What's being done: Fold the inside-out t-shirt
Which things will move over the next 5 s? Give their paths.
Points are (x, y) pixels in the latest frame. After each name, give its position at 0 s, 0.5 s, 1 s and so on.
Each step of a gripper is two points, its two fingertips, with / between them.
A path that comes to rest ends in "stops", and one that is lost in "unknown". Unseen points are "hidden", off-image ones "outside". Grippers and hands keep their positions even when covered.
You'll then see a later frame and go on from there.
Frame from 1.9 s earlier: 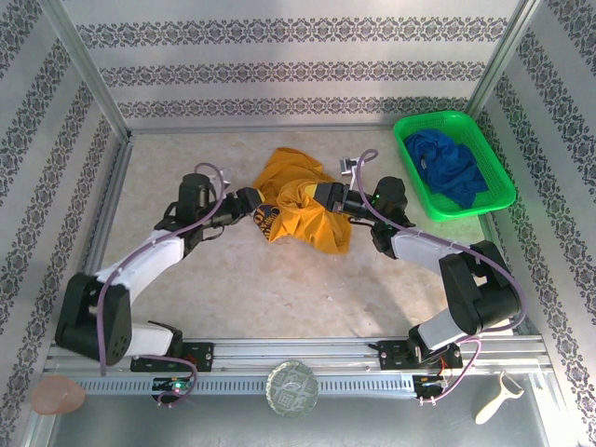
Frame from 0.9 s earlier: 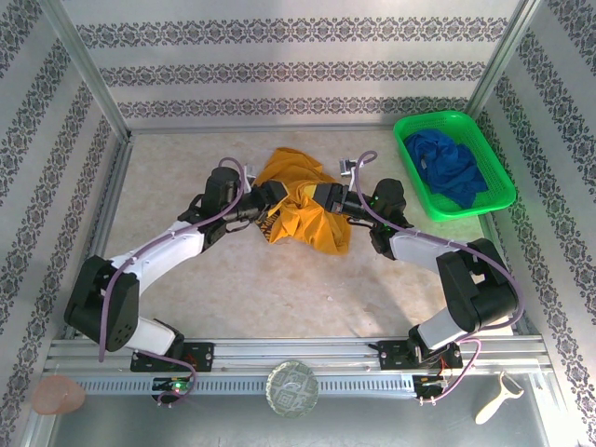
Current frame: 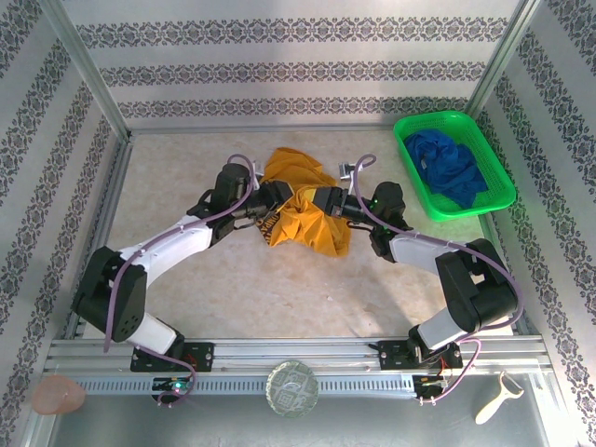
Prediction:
robot's left gripper: (290, 198)/(294, 193) (300, 160)/(300, 160) (290, 159)/(290, 159) (284, 162)/(284, 162) (276, 160)/(276, 160) (270, 170)/(273, 163) (270, 193)/(278, 184) (292, 194)/(303, 187) (299, 220)/(299, 220) (281, 181)/(281, 181) (285, 186)/(285, 186)
robot's right gripper: (305, 193)/(305, 193) (319, 196)/(324, 202) (330, 202)/(339, 205) (288, 202)/(306, 201) (303, 192)/(304, 192) (298, 189)/(298, 189) (310, 190)/(310, 190) (307, 194)/(307, 194) (311, 193)/(311, 193) (320, 210)/(320, 210) (321, 201)/(334, 202)

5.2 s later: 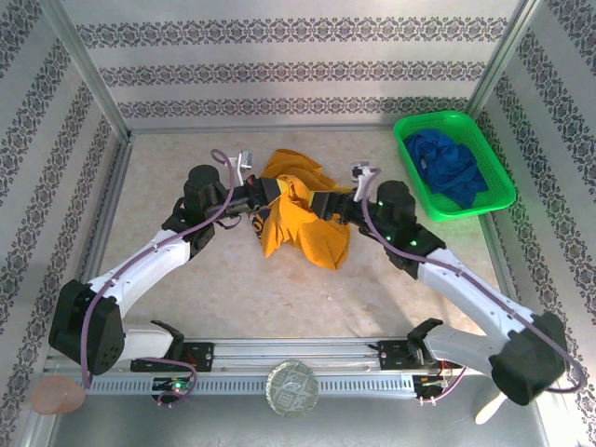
orange t-shirt: (302, 208) (302, 208) (299, 207) (299, 206) (301, 208) (301, 208) (300, 209) (299, 202) (339, 159) (353, 181) (332, 246)
robot's left gripper: (287, 186)/(287, 186) (288, 187)/(288, 187) (266, 187)/(266, 187) (253, 192)/(262, 187) (278, 195)/(285, 193) (277, 198)/(286, 194) (287, 192)/(287, 192) (274, 157)/(274, 157) (269, 97)/(269, 97) (269, 83)/(269, 83) (245, 155)/(250, 152)
robot's right gripper: (310, 194)/(329, 192) (304, 195)/(305, 195) (300, 188)/(300, 188) (305, 188)/(305, 188) (305, 190)/(305, 190) (305, 190)/(305, 190) (308, 190)/(308, 190) (335, 179)/(335, 179) (358, 93)/(358, 93) (364, 66)/(365, 66) (273, 132)/(275, 132)

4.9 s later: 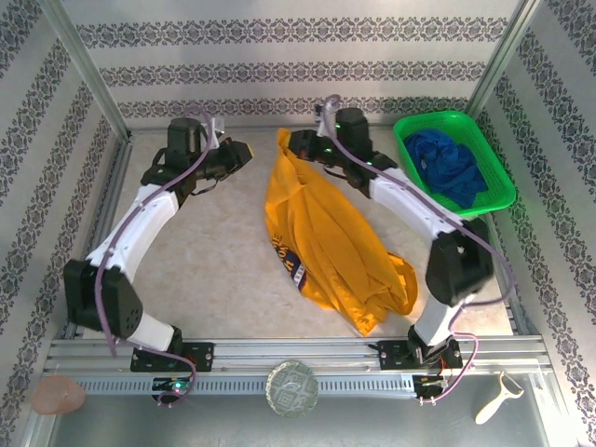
orange t-shirt: (333, 246) (328, 246) (327, 246) (328, 242) (333, 222) (338, 197) (341, 184) (339, 187) (332, 183) (323, 182) (318, 184)
robot's left gripper: (251, 154)/(253, 153) (253, 190)/(263, 184) (310, 238)/(325, 236) (330, 235)/(330, 235) (277, 152)/(277, 152) (272, 175)/(286, 168) (312, 212)/(328, 210) (309, 212)/(327, 210) (309, 230)/(329, 228) (318, 226)/(340, 237) (326, 225)/(348, 239)
robot's right gripper: (287, 140)/(287, 140) (297, 146)/(317, 153) (352, 220)/(377, 229) (357, 230)/(358, 230) (381, 151)/(382, 152) (380, 122)/(380, 123) (350, 116)/(350, 116) (340, 120)/(341, 121) (336, 120)/(336, 121) (326, 125)/(326, 125) (322, 127)/(323, 127)

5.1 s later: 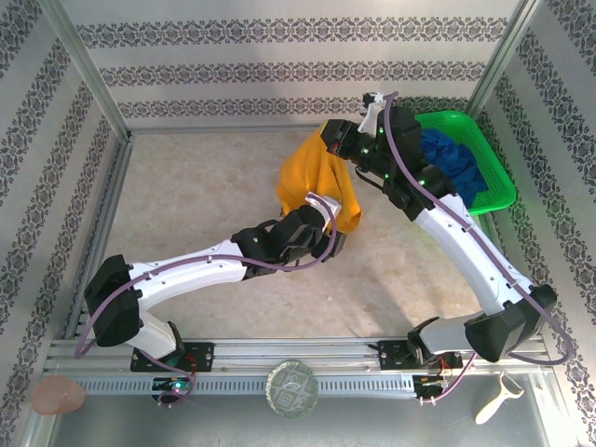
orange t-shirt: (319, 184) (324, 184) (338, 179) (331, 181) (324, 189) (303, 177) (298, 144) (295, 138) (277, 150) (261, 196) (266, 226)
robot's left gripper: (325, 225)/(341, 235) (312, 230)/(312, 230) (313, 208)/(336, 221) (337, 217)/(337, 217) (321, 147)/(321, 147) (307, 88)/(307, 88) (301, 54)/(301, 54) (282, 32)/(282, 32) (212, 19)/(212, 19) (220, 115)/(221, 113) (190, 148)/(213, 133)
robot's right gripper: (322, 127)/(322, 127) (332, 122)/(332, 122) (336, 119)/(336, 120) (332, 118)/(332, 118) (334, 103)/(351, 118) (332, 196)/(356, 200) (298, 231)/(324, 230) (303, 207)/(304, 207) (340, 151)/(342, 150) (312, 170)/(314, 170) (301, 175)/(323, 179)

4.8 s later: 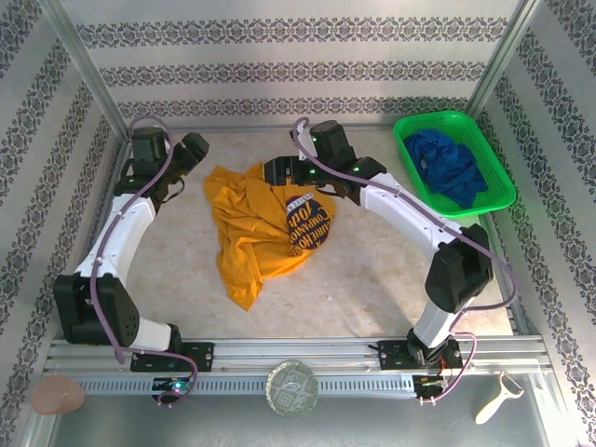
orange t-shirt: (266, 226) (266, 226) (266, 226) (274, 216) (293, 202) (290, 217) (279, 237) (279, 237) (308, 192) (318, 181) (306, 205)
robot's left gripper: (186, 162)/(203, 144) (240, 179)/(262, 172) (245, 200)/(266, 195) (249, 194)/(249, 194) (239, 181)/(239, 181) (225, 217)/(225, 217) (193, 234)/(212, 223) (258, 220)/(281, 215) (291, 177)/(291, 177) (262, 130)/(262, 130) (213, 220)/(231, 211)
robot's right gripper: (267, 171)/(290, 170) (314, 213)/(336, 222) (277, 184)/(300, 188) (320, 185)/(320, 185) (317, 130)/(318, 130) (315, 205)/(318, 204) (344, 224)/(366, 231) (311, 225)/(329, 231) (328, 166)/(328, 167) (321, 137)/(322, 137) (313, 207)/(334, 210)

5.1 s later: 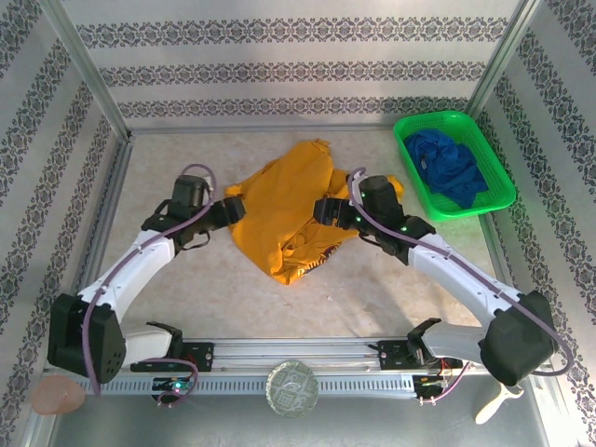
robot's left gripper: (221, 216)/(241, 209) (264, 240)/(285, 243) (267, 243)/(267, 243) (257, 230)/(257, 230) (244, 246)/(246, 246) (256, 216)/(274, 212) (266, 220)/(279, 217) (271, 232)/(286, 229) (282, 252)/(282, 252) (275, 232)/(289, 231) (293, 225)/(310, 232)
robot's right gripper: (316, 208)/(337, 210) (311, 244)/(331, 246) (288, 242)/(308, 241) (297, 242)/(298, 242) (318, 219)/(318, 219) (325, 239)/(325, 239) (353, 262)/(372, 267) (307, 250)/(332, 243) (330, 233)/(331, 233) (320, 211)/(320, 211) (318, 212)/(318, 212)

